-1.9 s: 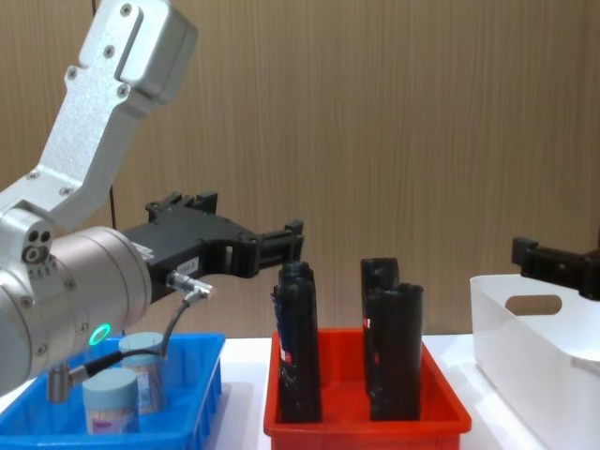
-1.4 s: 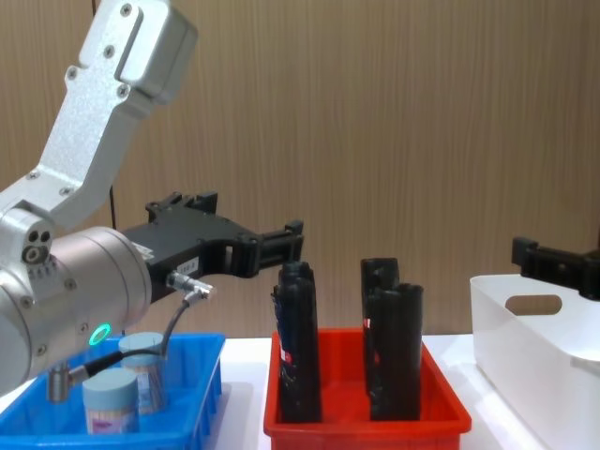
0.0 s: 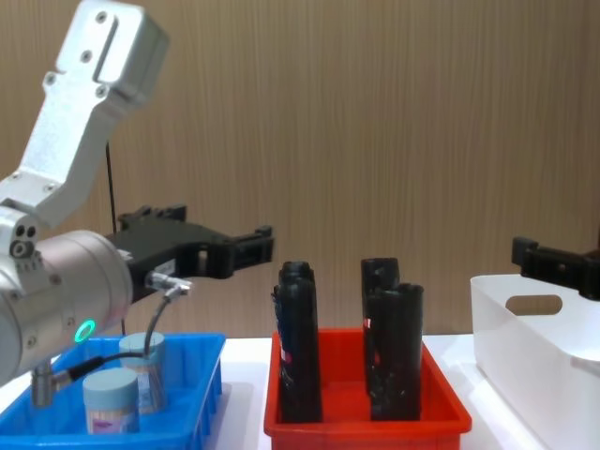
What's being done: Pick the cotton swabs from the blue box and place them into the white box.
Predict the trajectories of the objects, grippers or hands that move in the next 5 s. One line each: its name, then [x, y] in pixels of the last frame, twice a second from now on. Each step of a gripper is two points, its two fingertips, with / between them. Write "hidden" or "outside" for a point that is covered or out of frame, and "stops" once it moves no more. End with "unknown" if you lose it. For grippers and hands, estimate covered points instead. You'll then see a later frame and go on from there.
cotton swab jar with blue lid: [112, 406] [112, 406] [112, 406] [112, 406] [112, 406] [112, 406] [112, 406] [115, 405] [117, 404] [117, 377] [138, 306]
left gripper: [267, 244]/[180, 218] [202, 273]/[111, 258] [149, 314]/[55, 310] [124, 345]/[32, 346] [130, 354]/[40, 355] [142, 365]/[55, 364] [155, 377]/[71, 374] [159, 384]/[82, 381] [150, 386]/[94, 382] [144, 352]/[99, 349] [163, 279]/[118, 275]

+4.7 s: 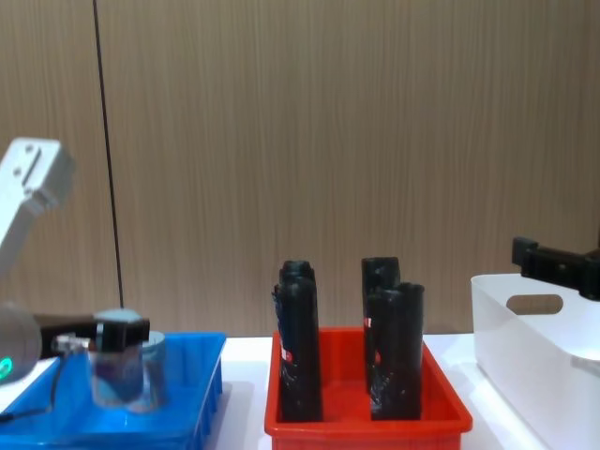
cotton swab jar with blue lid: [117, 359] [157, 278] [220, 231] [286, 211] [338, 212] [382, 210] [395, 205] [399, 201] stops
left gripper: [144, 330]/[99, 326] [181, 251]/[135, 247] [239, 198]/[195, 197] [301, 172]/[260, 175] [354, 165]/[315, 169] [399, 159]/[360, 164] [413, 153]/[373, 158] [418, 150]/[377, 155] stops
right gripper: [517, 251]/[598, 236] [517, 251]/[598, 236] [517, 251]/[598, 236] [517, 251]/[598, 236] [517, 251]/[598, 236] [517, 251]/[598, 236] [517, 251]/[598, 236] [513, 252]/[595, 237] [489, 256]/[572, 239] [446, 252]/[523, 232] [411, 246]/[485, 225]

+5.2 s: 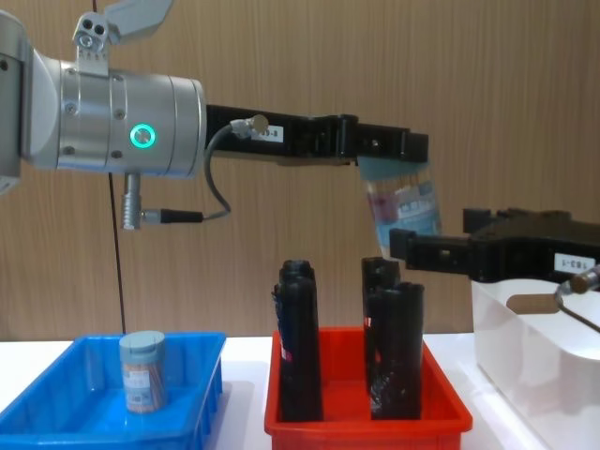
cotton swab jar with blue lid: [400, 200] [400, 200] [400, 200] [397, 199] [392, 198] [386, 195] [386, 190] [402, 212] [448, 238] [504, 251] [546, 256]
left gripper: [420, 148]/[379, 153] [420, 148]/[379, 153] [420, 148]/[379, 153] [419, 148]/[378, 153] [419, 148]/[377, 153] [424, 148]/[369, 154] [429, 147]/[362, 155] stops
right gripper: [396, 244]/[469, 221] [379, 249]/[451, 225] [365, 246]/[436, 222] [360, 239]/[422, 217] [358, 231]/[409, 215] [351, 227]/[400, 211] [350, 221]/[400, 206] [367, 243]/[416, 227] [415, 268]/[462, 254] [474, 279]/[520, 266] [522, 284]/[566, 272]

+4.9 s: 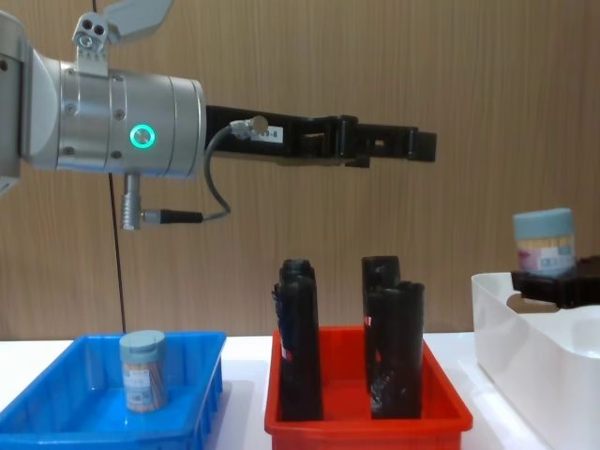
left gripper: [429, 147]/[362, 155] [429, 147]/[362, 155] [429, 147]/[362, 155] [425, 154]/[358, 159] [402, 185]/[337, 179] [373, 209]/[304, 193] [339, 228]/[263, 202] [310, 242]/[228, 209] [301, 241]/[216, 207] [297, 240]/[211, 206] [297, 240]/[211, 206]
right gripper: [517, 282]/[562, 270] [535, 291]/[576, 279] [552, 299]/[589, 289] [565, 305]/[598, 296] [560, 303]/[598, 292] [551, 297]/[598, 285] [540, 288]/[598, 276] [529, 277]/[598, 264] [521, 259]/[598, 244] [517, 251]/[598, 236] [508, 259]/[590, 245]

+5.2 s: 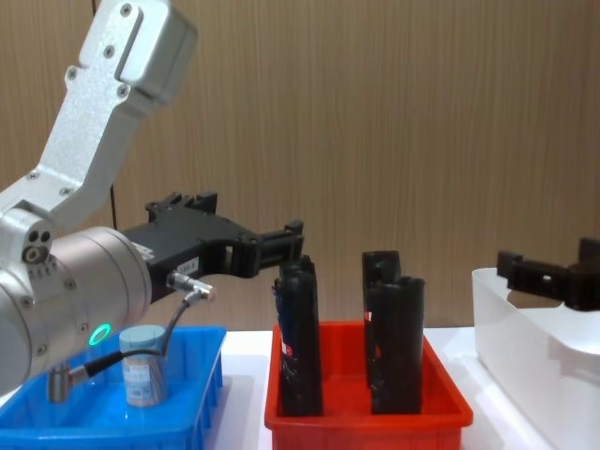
black garbage bag roll: [397, 345] [397, 345] [397, 345] [397, 345] [397, 345] [397, 345] [397, 345] [396, 345] [395, 344] [394, 344] [394, 322]
right gripper: [502, 264]/[584, 250] [472, 302]/[542, 290] [462, 324]/[520, 311] [451, 328]/[501, 315] [425, 331]/[471, 316] [402, 330]/[448, 315] [392, 325]/[437, 310] [389, 321]/[427, 307] [387, 318]/[417, 305] [385, 314]/[407, 303] [386, 280]/[410, 270]

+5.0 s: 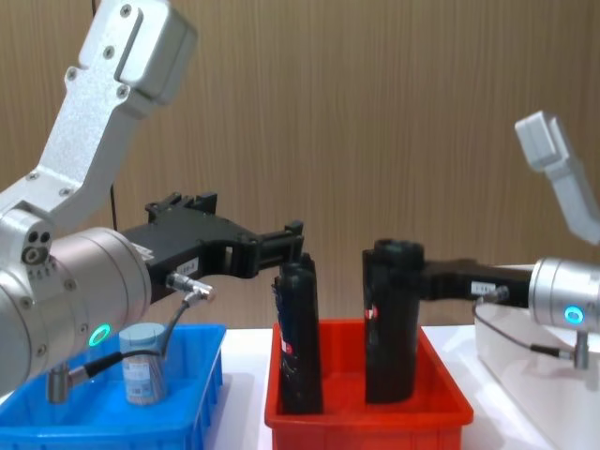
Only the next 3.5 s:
black garbage bag roll: [394, 322] [422, 249] [462, 196] [521, 177] [569, 245] [596, 339] [597, 351] [597, 351]
right gripper: [386, 280]/[410, 270] [417, 209]/[440, 201] [455, 155]/[480, 148] [512, 135]/[538, 129] outside outside outside outside

